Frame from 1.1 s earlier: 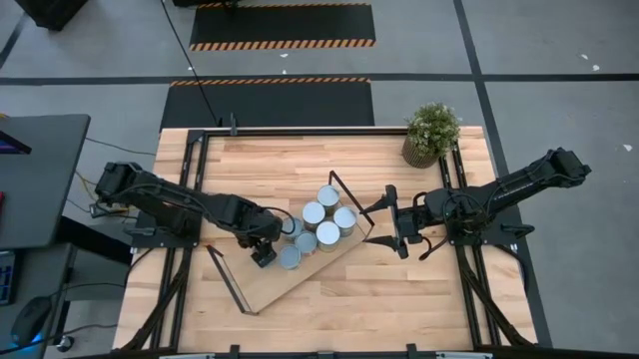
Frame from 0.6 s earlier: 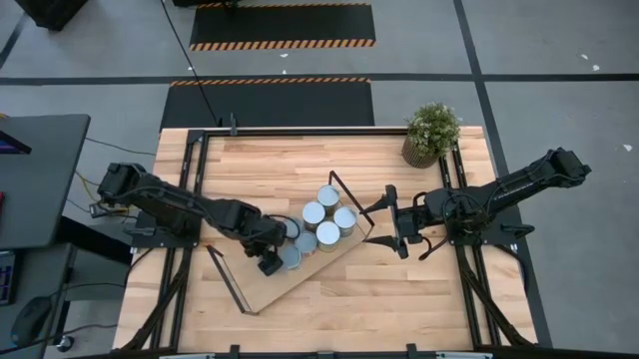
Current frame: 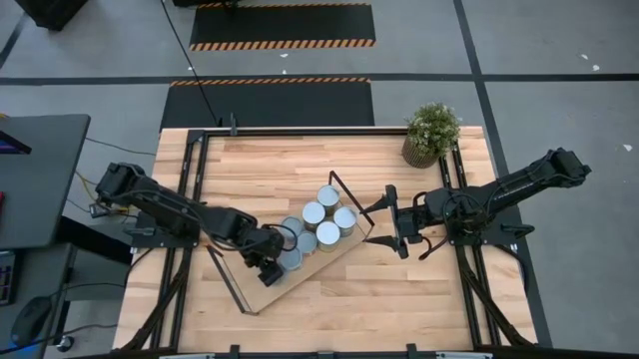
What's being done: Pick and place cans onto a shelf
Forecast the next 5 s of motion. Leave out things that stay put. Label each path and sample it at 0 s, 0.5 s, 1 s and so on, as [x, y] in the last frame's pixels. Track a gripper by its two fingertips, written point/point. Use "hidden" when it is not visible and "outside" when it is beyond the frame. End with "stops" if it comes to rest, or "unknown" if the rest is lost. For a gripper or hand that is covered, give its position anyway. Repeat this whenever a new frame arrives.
robot's left gripper: [265, 268]/[275, 280] [271, 240]/[280, 254] [275, 226]/[282, 242] [273, 214]/[279, 229] [278, 204]/[282, 219] [260, 191]/[263, 209] [251, 196]/[252, 214] [244, 197]/[244, 214] [245, 209]/[244, 220] stops
robot's right gripper: [365, 241]/[359, 214] [372, 236]/[368, 208] [389, 229]/[384, 200] [402, 223]/[399, 194] [411, 225]/[407, 196] [418, 221]/[414, 192] [434, 221]/[428, 190] stops

